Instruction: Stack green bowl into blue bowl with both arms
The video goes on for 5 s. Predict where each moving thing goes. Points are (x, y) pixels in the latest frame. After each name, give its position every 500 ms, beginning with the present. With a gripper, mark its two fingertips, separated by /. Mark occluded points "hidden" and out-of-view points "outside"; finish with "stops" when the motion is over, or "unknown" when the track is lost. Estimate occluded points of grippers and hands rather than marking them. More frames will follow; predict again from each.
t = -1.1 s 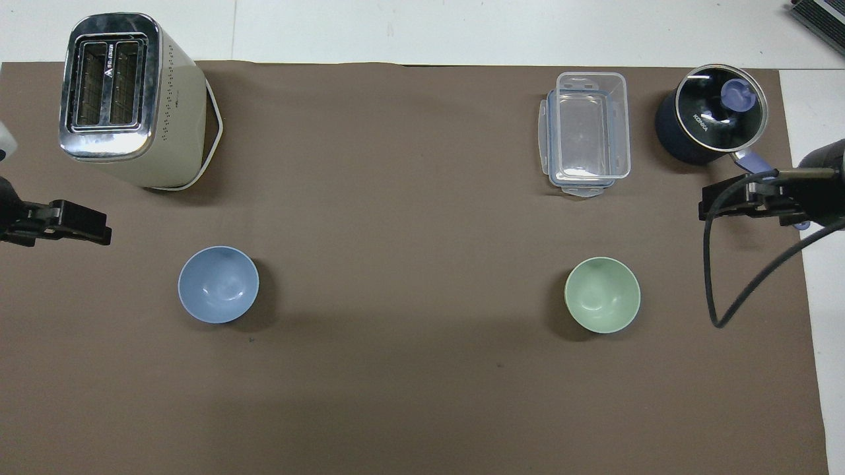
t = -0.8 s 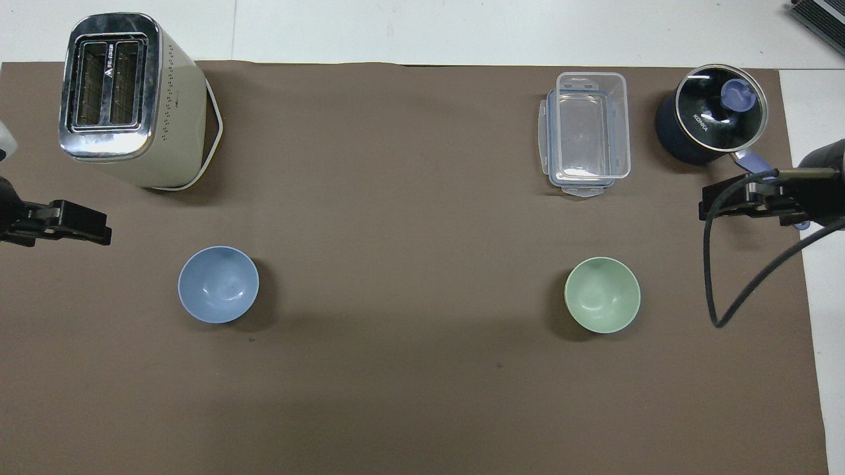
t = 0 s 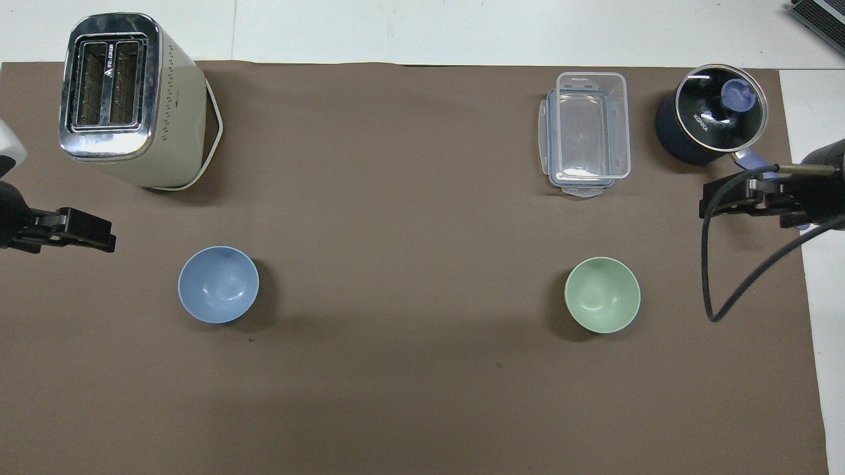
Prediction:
blue bowl: (218, 284) (218, 284) (218, 284) (218, 284) (219, 284) (219, 283) (214, 277) (258, 279) (381, 307) stops
robot's left gripper: (106, 243)/(36, 244) (129, 249)/(64, 251) (155, 256)/(96, 257) (184, 270)/(132, 272) (201, 289)/(174, 289) (177, 280)/(175, 280) (196, 272)/(194, 272) (294, 287)/(292, 287) (346, 309)/(344, 309) (357, 299)/(321, 304) (296, 240)/(245, 250)
robot's right gripper: (781, 218)/(705, 210) (782, 218)/(706, 210) (784, 218)/(708, 209) (787, 218)/(711, 209) (788, 218)/(711, 209) (792, 219)/(716, 209) (802, 221)/(727, 210) (803, 222)/(727, 211) (803, 222)/(727, 211) (798, 222)/(723, 210) (754, 238)/(689, 227)

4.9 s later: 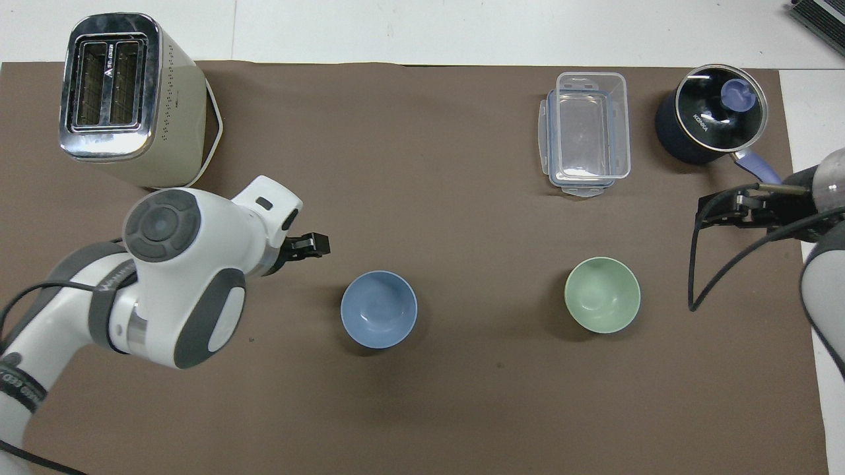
green bowl: (602, 294) (602, 294) (602, 294) (602, 294) (576, 284) (492, 298) (390, 318) (384, 313) stops
robot's left gripper: (318, 251)/(268, 262) (200, 222)/(144, 225) (134, 212)/(69, 213) stops
robot's right gripper: (769, 231)/(701, 221) (700, 270)/(645, 262) (664, 289)/(616, 283) (642, 292)/(619, 291) (609, 286)/(607, 286) (509, 300)/(507, 300) (429, 317)/(427, 317) (423, 315)/(421, 315) (423, 312)/(410, 312) (470, 291)/(419, 289) (604, 244)/(547, 240)

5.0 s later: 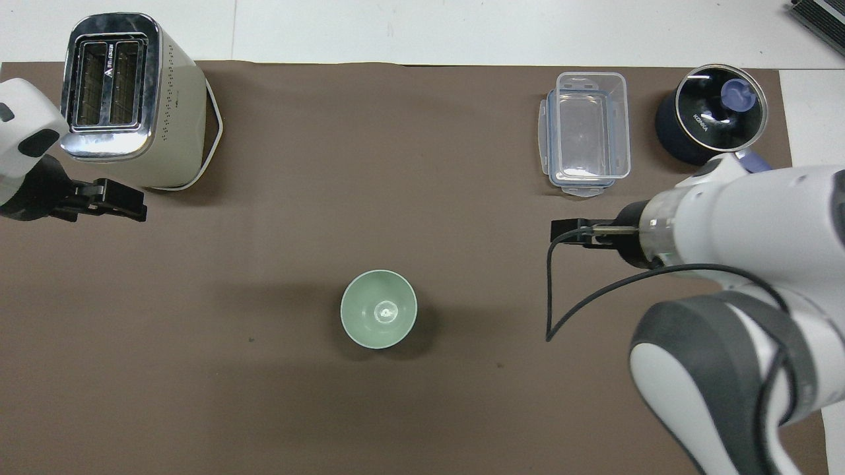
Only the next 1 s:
robot's right gripper: (612, 242)/(554, 237) (739, 228)/(663, 221) (766, 218)/(689, 207)

